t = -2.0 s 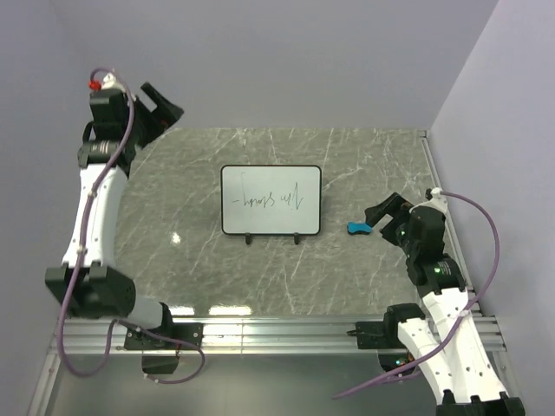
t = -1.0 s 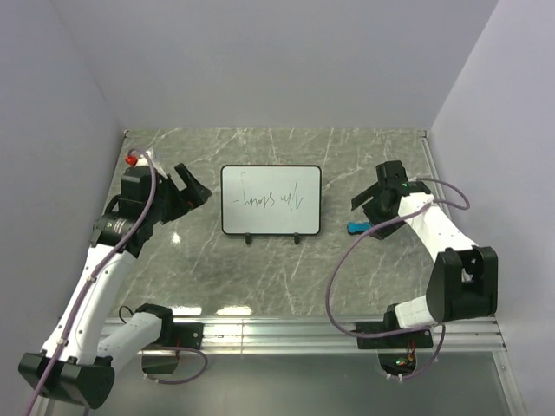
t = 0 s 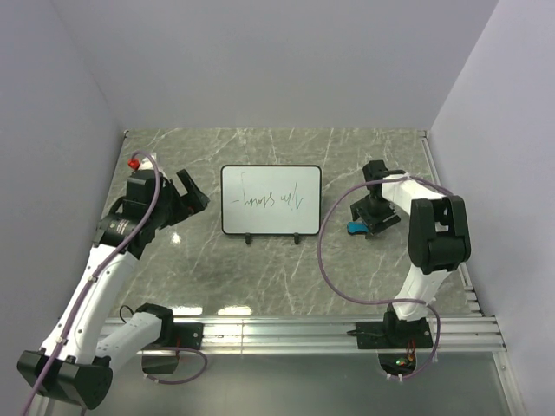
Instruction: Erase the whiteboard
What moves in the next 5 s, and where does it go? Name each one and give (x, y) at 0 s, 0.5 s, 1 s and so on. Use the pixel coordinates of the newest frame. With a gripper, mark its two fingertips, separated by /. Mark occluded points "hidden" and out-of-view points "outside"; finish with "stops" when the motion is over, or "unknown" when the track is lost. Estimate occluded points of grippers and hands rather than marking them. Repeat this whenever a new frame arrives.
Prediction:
black-framed whiteboard: (271, 200) (271, 200) (271, 200) (271, 200) (271, 200) (274, 200) (280, 200) (284, 201) stops
blue eraser: (359, 228) (361, 225) (367, 207) (388, 224) (390, 230) (374, 218) (294, 185) (246, 169) (255, 185) (264, 199) (252, 193)
robot's left gripper: (179, 211)/(207, 198) (178, 208)/(206, 194) (198, 188)/(215, 179) (213, 177)/(224, 170) (224, 171)/(230, 167) (229, 173)/(231, 171) (236, 178)/(236, 178) (237, 184)/(237, 184) (236, 190)/(236, 190) stops
robot's right gripper: (356, 221)/(367, 237) (362, 226)/(367, 232) (367, 203)/(373, 209) (389, 216)/(396, 222) (392, 224)/(399, 230) (387, 214)/(394, 220) (301, 174)/(309, 177) (240, 164)/(247, 166) (253, 177)/(261, 179) (261, 197)/(269, 198) (246, 185)/(254, 186)

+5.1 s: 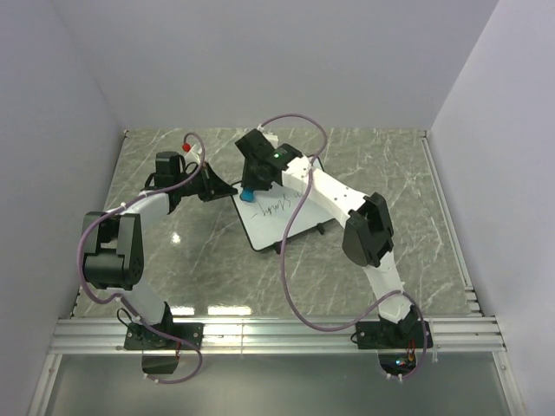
blue eraser: (248, 192) (268, 229) (254, 225) (253, 226) (256, 212) (260, 203) (272, 205) (280, 204) (292, 197) (265, 226) (290, 203)
robot's right gripper: (246, 187)/(254, 188) (264, 224)/(272, 225) (239, 213)/(247, 214) (255, 224)/(263, 225) (256, 216)/(264, 217) (256, 189)/(264, 191) (272, 223)/(280, 224) (276, 204)/(284, 205) (291, 191)/(298, 194) (260, 224)/(267, 226) (301, 194)/(307, 198)

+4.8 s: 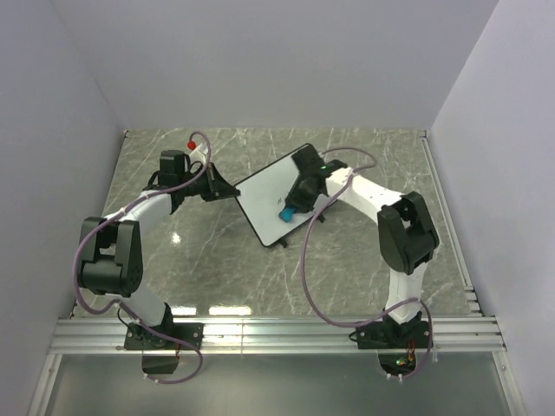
black-framed whiteboard: (285, 196) (281, 188) (279, 185) (279, 185) (278, 184) (278, 184) (278, 183) (273, 182) stops
blue eraser: (290, 211) (290, 188) (262, 196) (268, 197) (287, 160) (278, 190) (267, 183) (280, 146) (284, 156) (293, 173) (288, 153)
robot's right gripper: (287, 207)/(294, 210) (296, 176)/(301, 181) (258, 193)/(263, 198) (267, 191)/(272, 196) (286, 156)/(290, 161) (278, 186)/(283, 191) (269, 176)/(274, 181) (277, 142)/(281, 148) (280, 151)/(284, 157) (292, 170)/(296, 176) (282, 142)/(285, 147)

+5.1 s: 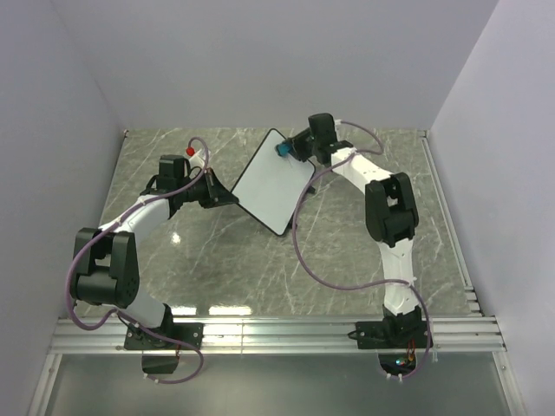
blue eraser: (286, 147) (301, 167) (297, 154) (304, 168) (324, 205) (342, 246) (344, 250) stops
robot's left gripper: (238, 200)/(238, 200) (238, 200)/(239, 200) (240, 201)/(240, 201) (240, 202)/(240, 202) (241, 200)/(241, 200) (235, 196)/(239, 195) (215, 190)/(236, 185) (183, 207)/(209, 199) (170, 208)/(195, 196) (144, 184)/(173, 171) (151, 184)/(180, 173)
robot's right gripper: (284, 145)/(287, 151) (302, 172)/(305, 179) (288, 136)/(290, 142) (301, 175)/(303, 181) (328, 193)/(333, 199) (340, 243)/(357, 257) (339, 227)/(358, 242) (337, 194)/(355, 205) (362, 209)/(381, 217) (369, 229)/(389, 236) (375, 227)/(395, 236)

